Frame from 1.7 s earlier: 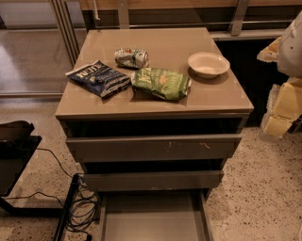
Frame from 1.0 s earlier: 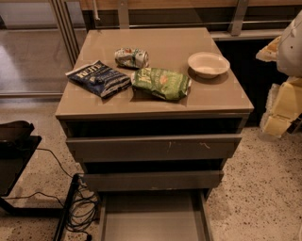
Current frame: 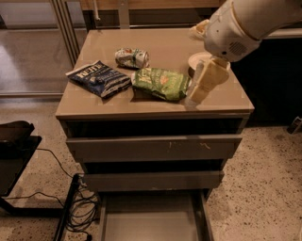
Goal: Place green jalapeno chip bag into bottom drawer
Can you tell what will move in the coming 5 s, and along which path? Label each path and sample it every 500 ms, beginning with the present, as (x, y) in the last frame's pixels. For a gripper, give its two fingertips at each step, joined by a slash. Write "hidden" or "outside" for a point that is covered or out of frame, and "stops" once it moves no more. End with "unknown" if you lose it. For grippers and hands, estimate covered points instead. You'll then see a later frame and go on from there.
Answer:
robot gripper: (190, 33)/(190, 104) (189, 32)/(190, 106) (181, 32)/(182, 101) (169, 37)/(167, 98) (162, 48)/(159, 103) (158, 59)/(156, 109) (157, 64)/(155, 112) (152, 73)/(152, 105) (152, 80)/(152, 93) stops

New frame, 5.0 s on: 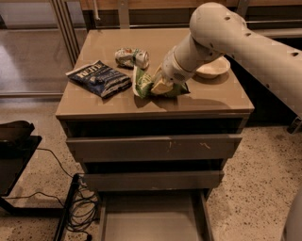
green jalapeno chip bag: (159, 84) (166, 94) (173, 104) (174, 136) (179, 177) (178, 185) (174, 187) (173, 197) (173, 211) (175, 220) (175, 223)
robot gripper: (152, 81)/(152, 91) (159, 87)/(158, 98) (165, 93)/(164, 104) (168, 121)/(168, 133) (174, 161)/(175, 173) (173, 172)/(174, 183) (169, 175)/(170, 185) (171, 184)/(171, 194) (172, 200)/(173, 210) (173, 211)/(174, 220) (173, 214)/(174, 223)

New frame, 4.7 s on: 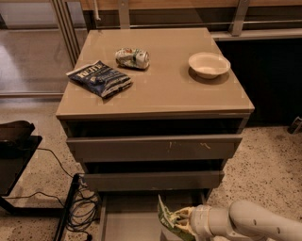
green jalapeno chip bag: (175, 224) (175, 223) (174, 223) (174, 221) (175, 218) (173, 215) (173, 214) (170, 216) (168, 217) (167, 221) (165, 226)
robot gripper: (174, 214)/(175, 224) (173, 214)/(174, 222) (172, 213)/(172, 221) (171, 212)/(172, 220) (171, 210)/(172, 218) (169, 208)/(170, 215) (169, 208)/(169, 214) (167, 211)/(168, 218) (167, 212)/(168, 219) (168, 205)/(168, 227) (169, 198)/(168, 236)

